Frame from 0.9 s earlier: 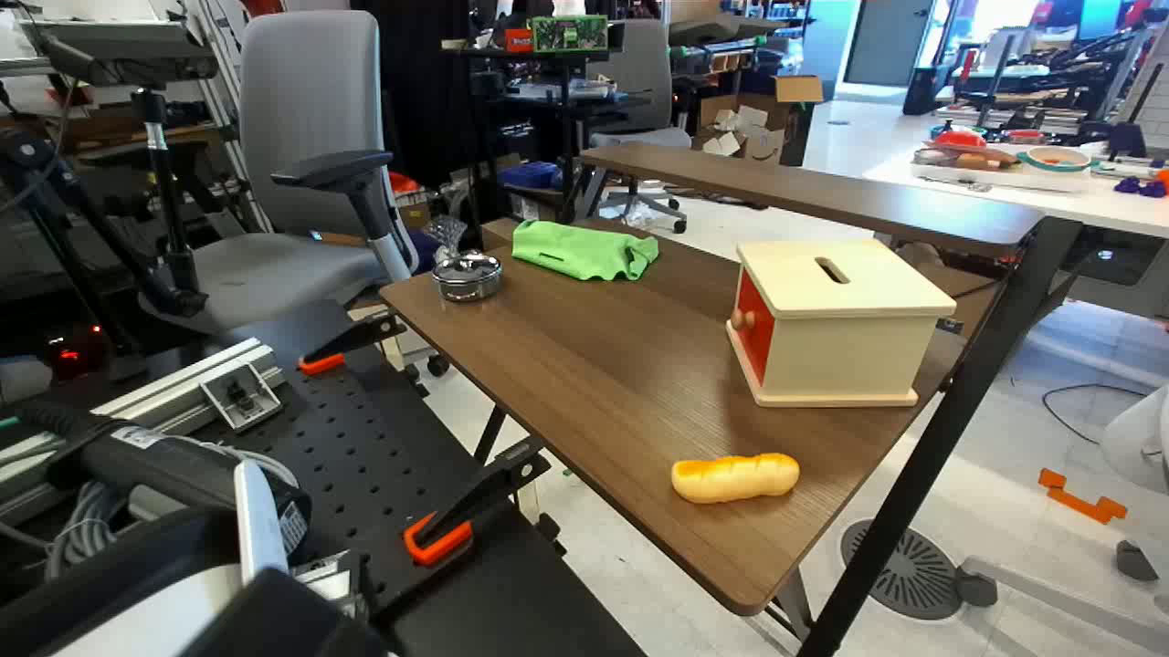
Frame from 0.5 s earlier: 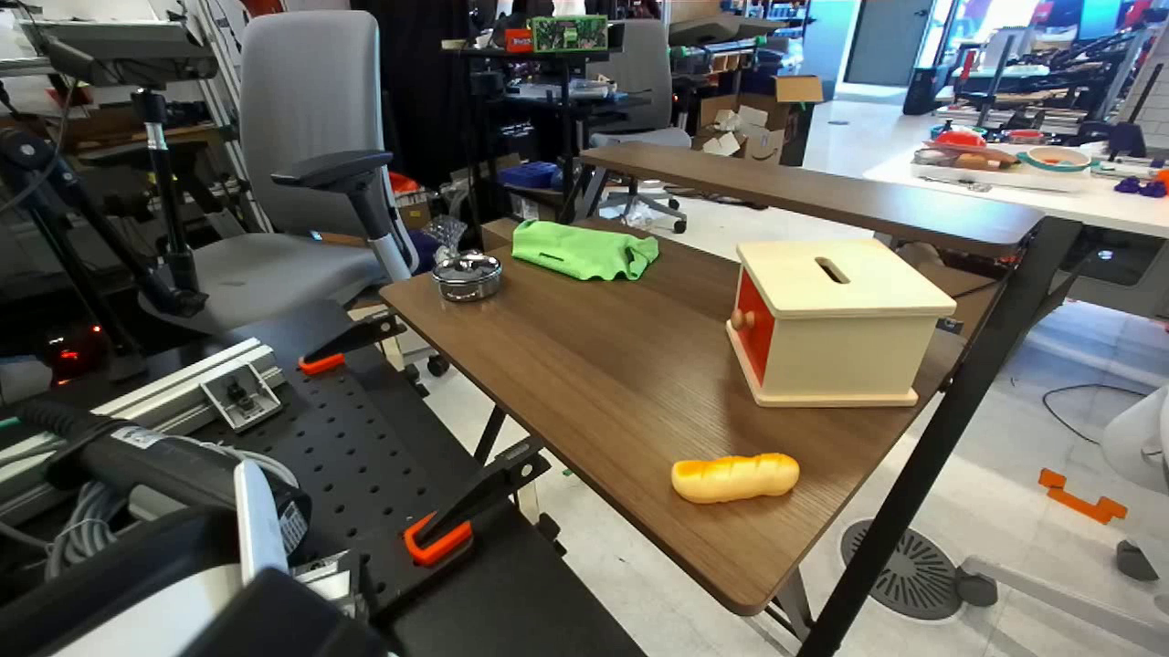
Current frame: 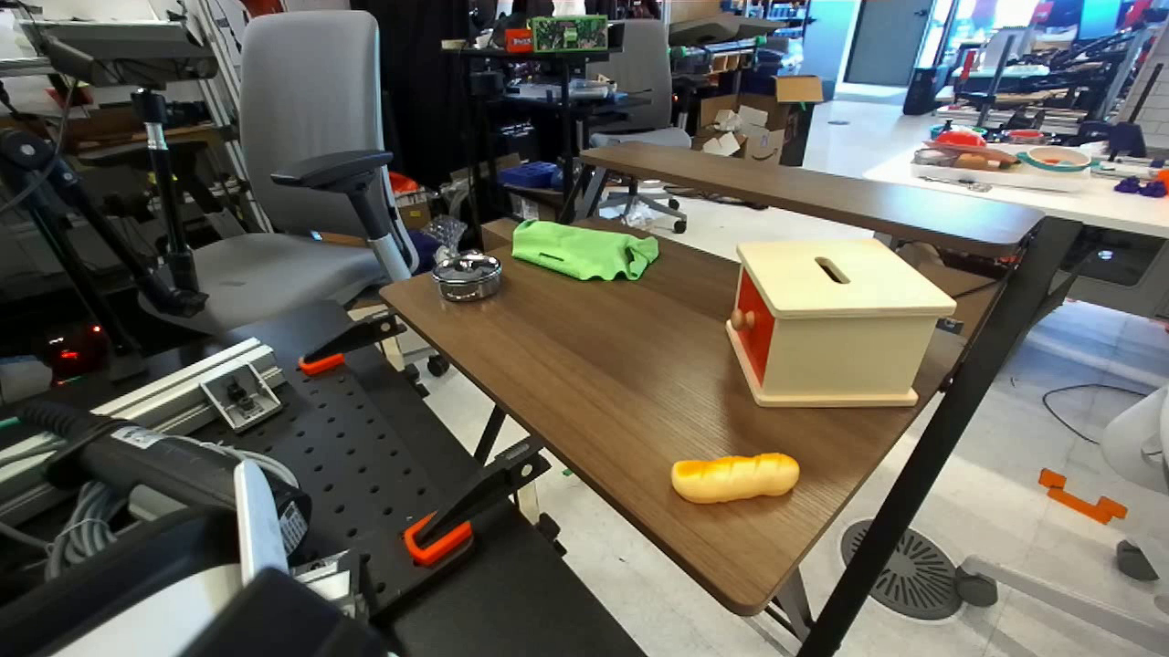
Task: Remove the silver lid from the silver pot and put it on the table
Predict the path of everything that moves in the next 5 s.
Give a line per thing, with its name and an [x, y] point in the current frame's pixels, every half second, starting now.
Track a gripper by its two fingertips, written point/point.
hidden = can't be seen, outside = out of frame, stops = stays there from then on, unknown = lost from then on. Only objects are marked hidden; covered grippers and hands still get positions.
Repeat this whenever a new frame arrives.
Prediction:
gripper: outside outside outside outside [448, 9]/[374, 24] [426, 105]/[357, 115] [431, 151]/[365, 160] [441, 205]/[379, 207] [470, 240]/[411, 239] [480, 253]/[424, 250] [487, 254]/[433, 252]

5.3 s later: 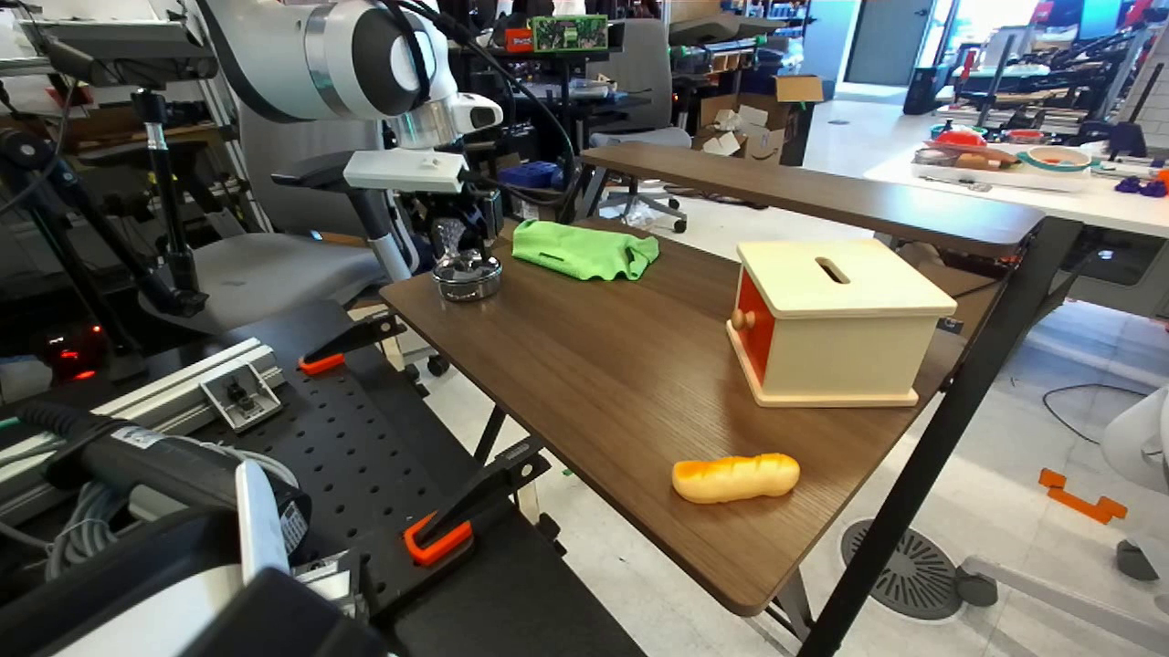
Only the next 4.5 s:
silver lid: [468, 268] [467, 268] [460, 265] [485, 258] [524, 292] [509, 316] [496, 323] stops
gripper: [487, 258]/[443, 255] [478, 263]/[465, 262] [470, 258]/[458, 257] [495, 250]/[483, 250] [534, 284]/[520, 284] [520, 308]/[506, 308] [507, 315]/[493, 314] [501, 319]/[487, 318] [511, 318]/[479, 316] [530, 299]/[471, 292]

